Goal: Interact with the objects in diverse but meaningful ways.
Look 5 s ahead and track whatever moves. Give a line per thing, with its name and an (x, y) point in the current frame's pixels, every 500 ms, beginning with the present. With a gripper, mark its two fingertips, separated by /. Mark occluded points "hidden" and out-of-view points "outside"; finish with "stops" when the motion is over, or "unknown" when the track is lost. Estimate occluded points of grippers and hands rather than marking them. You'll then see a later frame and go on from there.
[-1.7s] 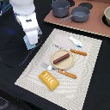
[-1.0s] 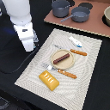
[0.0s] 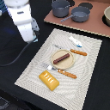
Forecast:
light blue faceted cup: (32, 35) (37, 32) (40, 36) (45, 39) (51, 39) (50, 42) (46, 44) (45, 46) (45, 47) stops
robot gripper: (33, 38)/(31, 31) (38, 34)/(36, 27) (40, 39)/(40, 32) (45, 42)/(45, 35) (50, 42)/(50, 35) (50, 45)/(50, 38) (46, 47)/(46, 40) (44, 49)/(45, 42) (44, 51)/(45, 43) (43, 51)/(45, 42) (44, 47)/(46, 36)

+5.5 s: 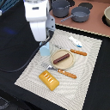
robot gripper: (45, 44)/(46, 30) (46, 43)/(52, 30) (47, 45)/(60, 34) (52, 48)/(67, 38) (52, 51)/(67, 41) (53, 51)/(67, 42) (54, 52)/(66, 42) (58, 53)/(61, 40) (61, 53)/(58, 40) (61, 54)/(56, 41) (61, 56)/(56, 44)

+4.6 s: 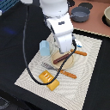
brown toy sausage: (61, 59) (61, 59) (61, 59) (61, 59) (61, 59) (61, 59) (61, 58) (62, 57) (67, 54) (70, 52) (70, 53)
robot gripper: (62, 54)/(56, 42) (61, 57)/(57, 45) (62, 60)/(57, 48) (62, 62)/(58, 50) (62, 63)/(58, 51) (62, 64)/(58, 53) (62, 63)/(59, 55) (63, 59)/(62, 56) (68, 57)/(66, 53) (70, 55)/(69, 50) (70, 56)/(70, 52)

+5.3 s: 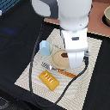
brown toy sausage: (71, 55) (71, 60) hidden hidden (63, 74) (62, 75) (62, 76) (62, 78) stops
robot gripper: (71, 57)/(70, 53) (70, 63)/(71, 59) (67, 70)/(68, 66) (64, 73)/(65, 69) (61, 75)/(63, 72) (60, 77)/(63, 72) (58, 79)/(64, 70) (52, 82)/(62, 69) (43, 84)/(57, 72) (40, 85)/(55, 75) (42, 84)/(57, 74)

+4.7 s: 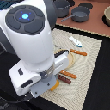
yellow toy bread loaf: (49, 80) (49, 80) (49, 80) (49, 80) (49, 80) (49, 81) (49, 81) (49, 81) hidden hidden (72, 51)
robot gripper: (41, 85)/(56, 76) (42, 83)/(58, 73) (42, 84)/(58, 74) (42, 85)/(57, 76) (42, 85)/(57, 77) (43, 85)/(56, 77) (44, 84)/(55, 78) (45, 84)/(54, 78) (46, 84)/(55, 78) (55, 77)/(63, 69) (66, 63)/(71, 54)

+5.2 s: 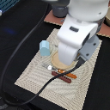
yellow toy bread loaf: (72, 51) (73, 46) (70, 49) (67, 53) (67, 56) (66, 57) stops
robot gripper: (70, 55)/(75, 47) (72, 50)/(75, 41) (69, 52)/(72, 44) (67, 57)/(70, 48) (66, 60)/(69, 50) (66, 61)/(69, 50) (69, 58)/(73, 45) (74, 46)/(79, 34) (73, 42)/(80, 30) (70, 42)/(78, 31) (67, 44)/(74, 34)

